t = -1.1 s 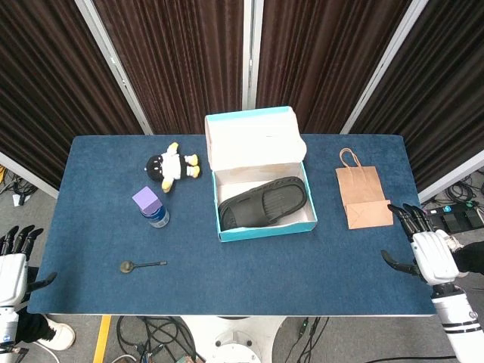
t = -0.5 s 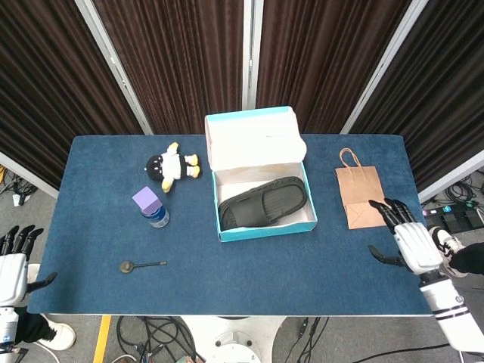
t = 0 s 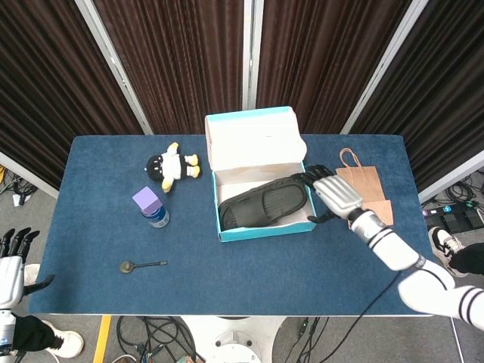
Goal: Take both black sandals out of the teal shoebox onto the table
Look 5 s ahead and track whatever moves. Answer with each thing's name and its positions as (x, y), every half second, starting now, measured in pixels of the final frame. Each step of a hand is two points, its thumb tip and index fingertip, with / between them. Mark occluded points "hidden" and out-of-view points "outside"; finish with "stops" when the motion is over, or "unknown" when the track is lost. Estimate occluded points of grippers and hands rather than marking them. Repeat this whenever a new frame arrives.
black sandal: (262, 203) (262, 203) (262, 201) (265, 197) (268, 214) (260, 248) (243, 258) (249, 260) stops
left robot hand: (54, 276)/(39, 231) (48, 279)/(32, 235) (46, 280)/(29, 237) (48, 279)/(32, 235) (50, 277)/(34, 234) (48, 279)/(32, 236) (46, 281)/(29, 238) (45, 281)/(29, 238) (48, 280)/(32, 237) (45, 283)/(29, 240) (45, 283)/(29, 240)
right robot hand: (309, 218)/(291, 176) (268, 203)/(249, 176) (254, 200)/(241, 180) (260, 193)/(247, 174) (262, 207)/(247, 190) (252, 245)/(236, 226) (244, 266)/(222, 231) (261, 265)/(240, 225) (276, 231)/(253, 185) (267, 206)/(247, 174) (263, 204)/(247, 182)

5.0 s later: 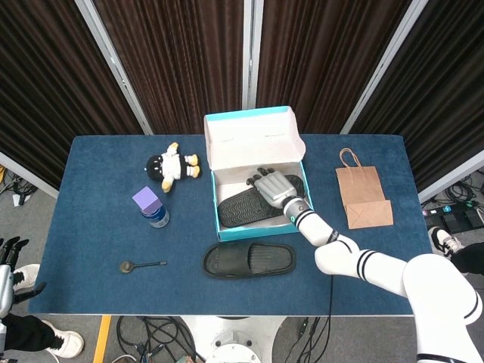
black sandal: (261, 201) (261, 203) (261, 205) (260, 202) (260, 190) (269, 185) (306, 199) (320, 230) (314, 240) (318, 236) (313, 249)
teal shoebox: (259, 175) (260, 175) (263, 175) (273, 177) (272, 177) (269, 181) stops
left robot hand: (45, 283)/(29, 240) (46, 283)/(30, 241) (46, 284)/(29, 241) (47, 283)/(30, 241) (48, 283)/(32, 240) (47, 282)/(32, 239) (50, 280)/(35, 236) (52, 280)/(37, 237) (51, 281)/(37, 237) (52, 280)/(38, 236) (55, 278)/(40, 234)
right robot hand: (263, 204)/(247, 182) (260, 206)/(246, 185) (259, 207)/(248, 187) (259, 201)/(249, 183) (261, 193)/(249, 172) (273, 193)/(259, 168) (318, 210)/(306, 184) (329, 240)/(316, 216) (316, 250)/(300, 225) (320, 243)/(296, 211) (347, 241)/(323, 211)

